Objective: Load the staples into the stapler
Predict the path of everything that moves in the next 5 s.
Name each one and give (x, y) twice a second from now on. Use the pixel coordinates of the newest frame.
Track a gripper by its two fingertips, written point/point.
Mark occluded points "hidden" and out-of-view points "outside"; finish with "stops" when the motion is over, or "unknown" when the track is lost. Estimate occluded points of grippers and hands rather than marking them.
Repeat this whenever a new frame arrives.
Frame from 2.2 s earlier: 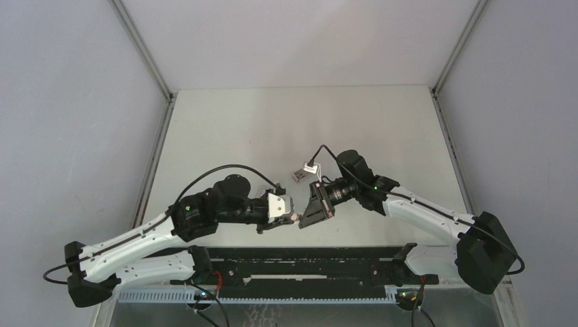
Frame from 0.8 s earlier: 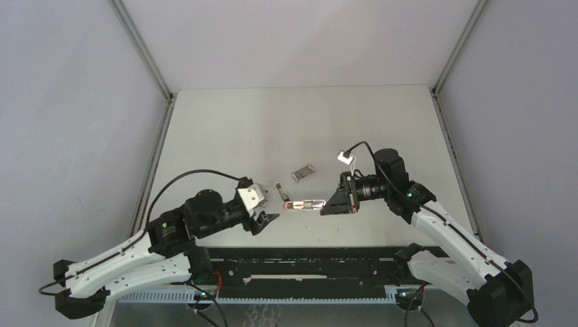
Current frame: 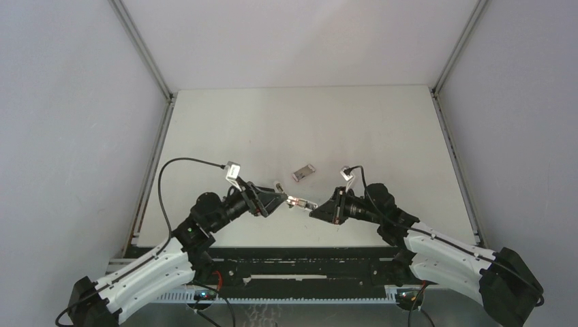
pink stapler: (303, 203) (301, 201) (300, 201) (296, 203) (285, 209) (279, 212) (281, 209) stops
robot's left gripper: (275, 190)/(286, 194) (282, 190)/(289, 192) (284, 192)/(288, 193) (285, 193)/(287, 194) (269, 202)/(272, 202) (271, 201)/(273, 203) (275, 197)/(278, 198) (271, 196)/(277, 199) (243, 165)/(263, 170) (200, 141)/(226, 140) (188, 154)/(216, 151)
robot's right gripper: (310, 214)/(311, 213) (307, 211)/(307, 211) (307, 211)/(307, 210) (307, 210)/(308, 210) (316, 206)/(322, 204) (325, 203)/(332, 202) (325, 205)/(332, 203) (325, 205)/(332, 204) (324, 188)/(335, 185) (301, 169)/(310, 166) (299, 172)/(306, 169)

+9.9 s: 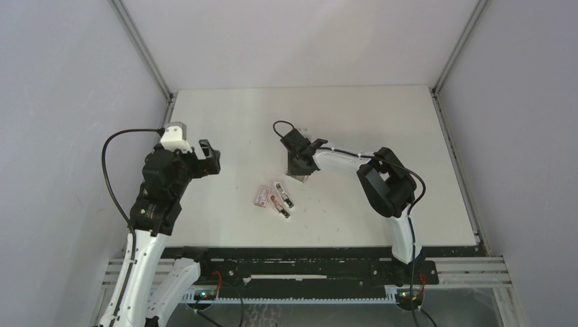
strip of staples: hidden hidden hidden hidden (298, 174) (298, 174) (298, 174) (298, 174) (297, 173) (297, 169) (302, 163)
robot's left gripper: (190, 154)/(217, 151) (190, 154)/(218, 151) (191, 154)/(218, 151) (191, 154)/(218, 151) (191, 154)/(218, 151) (191, 154)/(218, 152) (191, 154)/(218, 151) (191, 154)/(218, 152) (191, 154)/(218, 152) (200, 153)/(225, 151) (247, 160)/(263, 163)
robot's right gripper: (292, 173)/(299, 173) (292, 173)/(298, 173) (294, 174)/(299, 174) (297, 174)/(299, 174) (298, 170)/(302, 169) (295, 169)/(300, 168) (297, 171)/(302, 170) (297, 173)/(301, 172) (298, 173)/(300, 172) (299, 161)/(300, 161) (304, 160)/(305, 160)

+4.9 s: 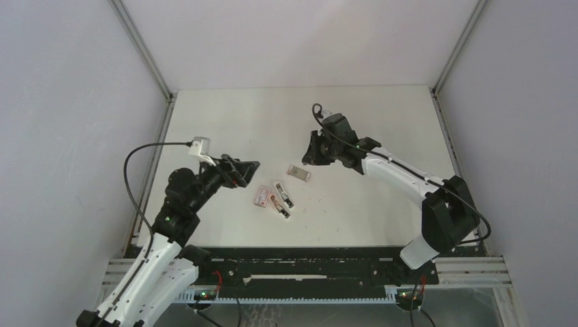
strip of staples: (303, 163) (302, 161) (297, 167) (293, 171) (293, 180) (294, 191) (295, 204) (295, 220) stops
robot's left gripper: (240, 160)/(258, 161) (278, 162)/(288, 170) (297, 169)/(301, 178) (300, 173)/(301, 178) (300, 175)/(300, 177) (302, 188)/(302, 189) (296, 210)/(296, 212) (296, 224)/(296, 226) stops
robot's right gripper: (304, 160)/(305, 160) (303, 157)/(304, 156) (297, 163)/(298, 162) (293, 169)/(294, 168) (293, 170)/(293, 169) (301, 171)/(304, 165) (306, 198)/(309, 191) (297, 215)/(299, 208) (294, 219)/(295, 214) stops

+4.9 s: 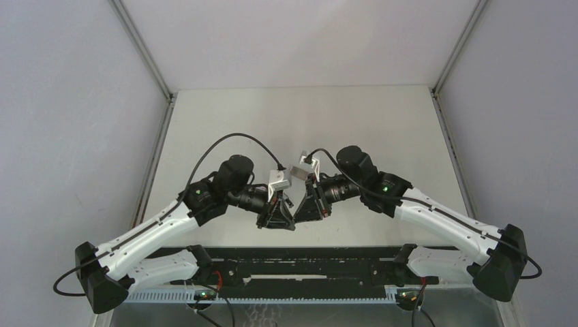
strip of staples: (294, 220) (293, 221) (295, 206) hidden hidden hidden hidden hidden hidden hidden hidden
robot's left gripper: (295, 225)/(295, 227) (295, 223)/(295, 229) (262, 176)/(274, 193) (255, 178)/(270, 181) (265, 180)/(277, 185) (272, 182)/(280, 185) stops
robot's right gripper: (293, 220)/(293, 218) (292, 220)/(293, 218) (297, 202)/(298, 201) (291, 200)/(294, 198) (288, 200)/(291, 199) stops

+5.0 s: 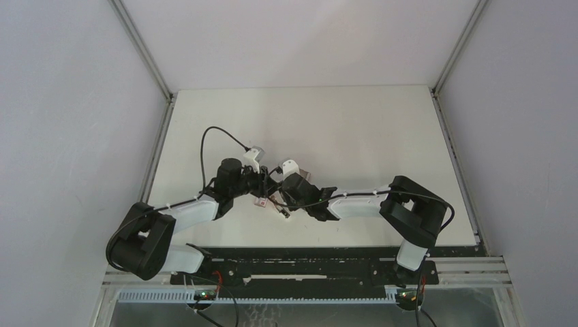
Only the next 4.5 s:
robot's left gripper: (275, 183)/(280, 186) (275, 184)/(280, 186) (274, 184)/(280, 186) (249, 170)/(265, 175) (223, 170)/(242, 169) (223, 171)/(242, 170) (223, 171)/(242, 170) (223, 172)/(242, 171) (222, 171)/(242, 171) (234, 168)/(250, 170)
robot's right gripper: (285, 197)/(287, 196) (285, 198)/(287, 197) (285, 200)/(292, 196) (297, 177)/(306, 174) (298, 170)/(305, 167) (295, 171)/(300, 167) (295, 172)/(299, 168) (294, 172)/(297, 169) (294, 170)/(296, 168) (302, 167)/(303, 166)

